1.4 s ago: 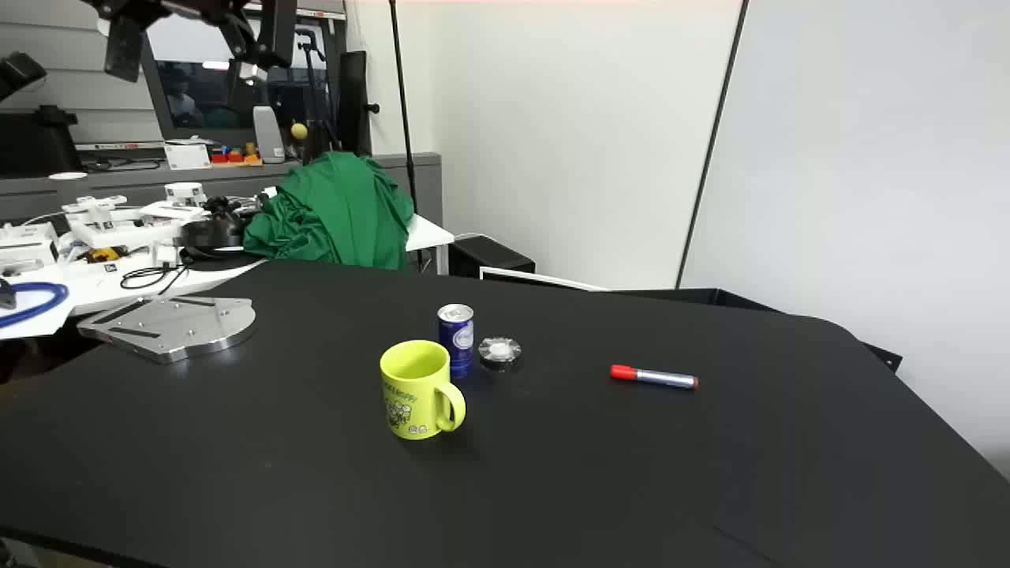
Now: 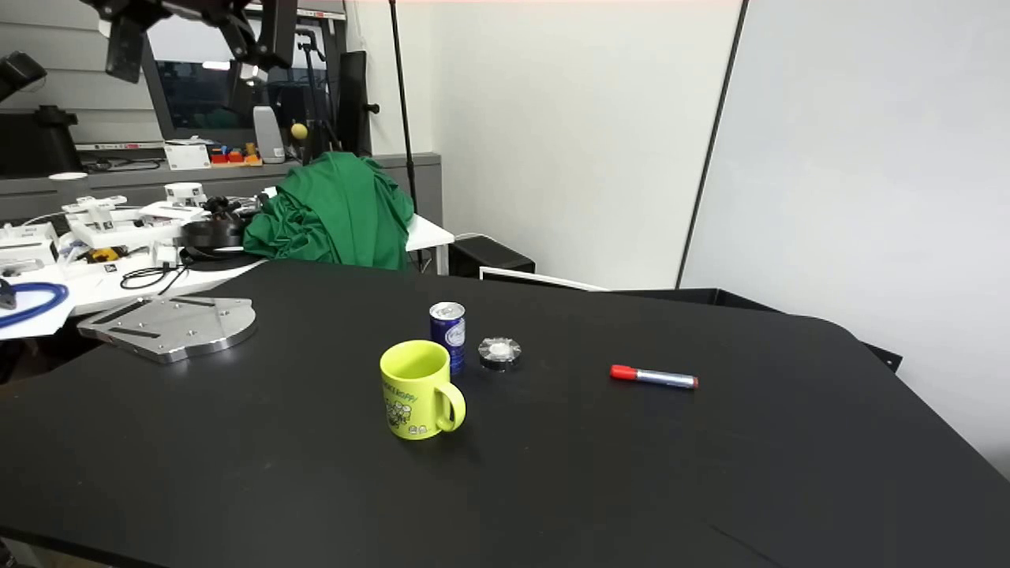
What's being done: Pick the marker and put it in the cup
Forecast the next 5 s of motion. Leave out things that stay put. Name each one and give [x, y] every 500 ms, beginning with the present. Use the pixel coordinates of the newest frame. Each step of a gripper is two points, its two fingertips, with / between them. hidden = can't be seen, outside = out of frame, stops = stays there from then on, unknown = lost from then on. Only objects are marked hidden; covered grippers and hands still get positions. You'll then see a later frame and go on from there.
gripper: [234, 109]/[130, 78] [269, 111]/[173, 85] [448, 117]/[377, 98] [589, 134]/[529, 113] [683, 127]/[635, 107] [736, 176]/[705, 148] [662, 287]/[654, 254] [613, 332]/[606, 299] [625, 363]/[617, 329] [640, 388]/[630, 352] [652, 393]/[635, 356]

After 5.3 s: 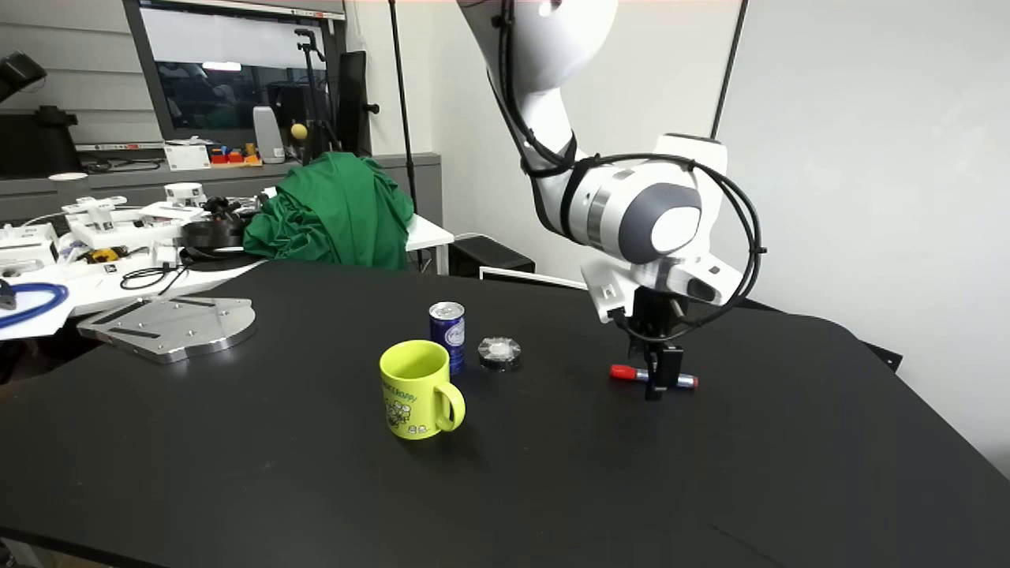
red-capped marker: [653, 377] [651, 366] [649, 355] [534, 296] [419, 237] [324, 185] [361, 204] [389, 247] [401, 278] [408, 306] [418, 333]
gripper: [653, 397]/[635, 360] [643, 397]/[634, 378] [634, 362]/[631, 354] [541, 267]/[541, 260] [386, 227]/[390, 221] [303, 172]/[311, 167] [343, 190]/[353, 185] [375, 234]/[385, 228] [389, 267]/[398, 261] [394, 294]/[403, 288] [403, 321]/[411, 315]

